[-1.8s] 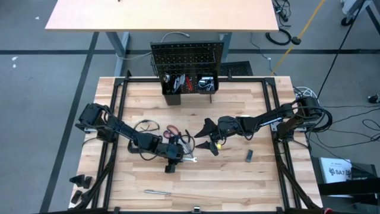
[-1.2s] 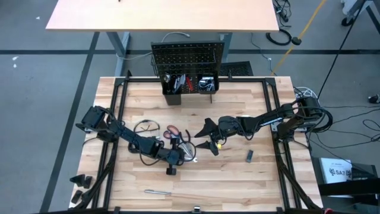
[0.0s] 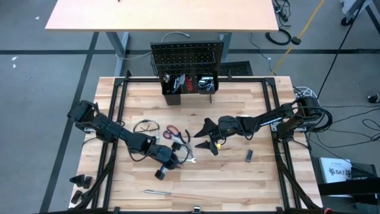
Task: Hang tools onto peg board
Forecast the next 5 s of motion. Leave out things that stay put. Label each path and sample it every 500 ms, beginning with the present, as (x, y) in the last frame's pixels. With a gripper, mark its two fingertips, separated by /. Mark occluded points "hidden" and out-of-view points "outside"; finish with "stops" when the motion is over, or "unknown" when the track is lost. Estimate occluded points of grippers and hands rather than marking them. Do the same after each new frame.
robot's left gripper: (181, 167)/(181, 167) (178, 168)/(178, 168) (184, 164)/(183, 164) (189, 157)/(185, 167) (187, 158)/(184, 164) (185, 159)/(185, 159) (183, 156)/(183, 156) (171, 152)/(171, 152) (172, 156)/(172, 156) (173, 158)/(173, 158) (177, 160)/(177, 160)

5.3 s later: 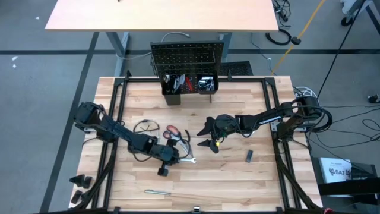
robot's left gripper: (179, 162)/(179, 163) (182, 160)/(180, 167) (181, 164)/(181, 164) (181, 164)/(181, 164) (176, 158)/(176, 158) (165, 155)/(165, 155) (165, 156)/(165, 156) (164, 158)/(164, 158) stops
robot's right gripper: (197, 144)/(197, 136) (198, 146)/(197, 137) (198, 146)/(197, 137) (198, 153)/(196, 143) (189, 162)/(187, 153) (177, 168)/(176, 159) (177, 171)/(177, 161) (180, 165)/(180, 158) (184, 162)/(184, 161) (180, 160)/(180, 160) (187, 163)/(188, 158)

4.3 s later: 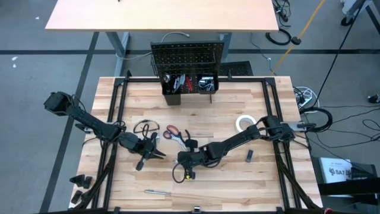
robot's left gripper: (163, 159)/(163, 159) (163, 159)/(163, 159) (163, 160)/(163, 160) (165, 157)/(165, 157) (173, 162)/(173, 162) (173, 164)/(173, 164) (173, 165)/(173, 165) (172, 165)/(172, 165) (172, 165)/(172, 165) (173, 164)/(173, 164) (171, 162)/(171, 162)
robot's right gripper: (181, 160)/(181, 160) (180, 164)/(181, 162) (177, 164)/(178, 157) (177, 156)/(177, 156) (185, 160)/(185, 160) (186, 159)/(186, 159) (188, 166)/(189, 162) (186, 165)/(186, 158) (190, 163)/(189, 158) (189, 160)/(189, 159) (189, 158)/(189, 157)

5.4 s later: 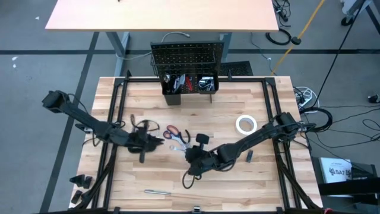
silver combination wrench: (180, 150) (172, 139) (169, 132) (168, 128) (169, 126) (169, 126) (170, 124) (173, 125) (175, 128) stops
robot's left gripper: (164, 144)/(164, 144) (158, 137)/(158, 137) (163, 129)/(163, 135) (170, 125)/(171, 131) (169, 122)/(170, 128) (168, 120)/(170, 126) (170, 115)/(171, 118) (177, 123)/(178, 123) (180, 128)/(179, 128) stops
robot's right gripper: (186, 151)/(186, 149) (175, 139)/(176, 138) (171, 132)/(171, 131) (171, 130)/(172, 128) (172, 127)/(173, 126) (172, 127)/(173, 126) (172, 124)/(173, 123) (178, 129)/(179, 128) (178, 131)/(179, 130) stops

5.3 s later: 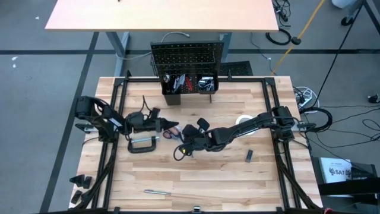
silver combination wrench: (180, 129) (185, 125) (182, 116) (177, 107) (181, 103) (168, 107) hidden hidden hidden hidden (177, 88)
robot's left gripper: (178, 124)/(178, 124) (171, 120)/(171, 120) (159, 118)/(159, 118) (169, 116)/(169, 116) (158, 104)/(158, 104) (153, 102)/(153, 102) stops
robot's right gripper: (184, 131)/(185, 131) (189, 128)/(189, 128) (185, 117)/(186, 116) (180, 110)/(180, 110) (187, 104)/(187, 103) (174, 102)/(174, 101) (176, 88)/(175, 87) (179, 81)/(178, 81) (179, 82)/(175, 82) (177, 81)/(172, 80) (170, 96)/(170, 92)

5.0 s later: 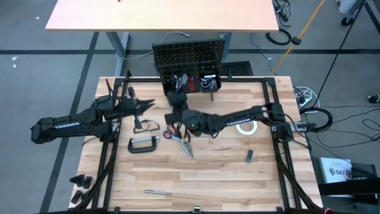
slim silver screwdriver: (157, 192) (157, 192) (157, 192) (157, 192) (157, 192) (157, 192) (158, 189) (159, 187) (164, 181) (176, 165) (182, 141)
robot's left gripper: (155, 103)/(155, 103) (156, 131)/(156, 131) (156, 144)/(156, 144) (156, 144)/(156, 144) (155, 151)/(155, 151) (156, 152)/(156, 152) (153, 159)/(153, 159) (149, 161)/(149, 161) (149, 162)/(149, 162) (154, 144)/(154, 144) (153, 123)/(153, 123)
robot's right gripper: (170, 96)/(170, 92) (161, 155)/(160, 148) (160, 180)/(159, 173) (154, 190)/(155, 183) (159, 193)/(160, 186) (163, 192)/(164, 187) (165, 188)/(165, 187) (165, 188)/(165, 187) (168, 180)/(168, 179) (179, 163)/(179, 163) (188, 129)/(188, 129)

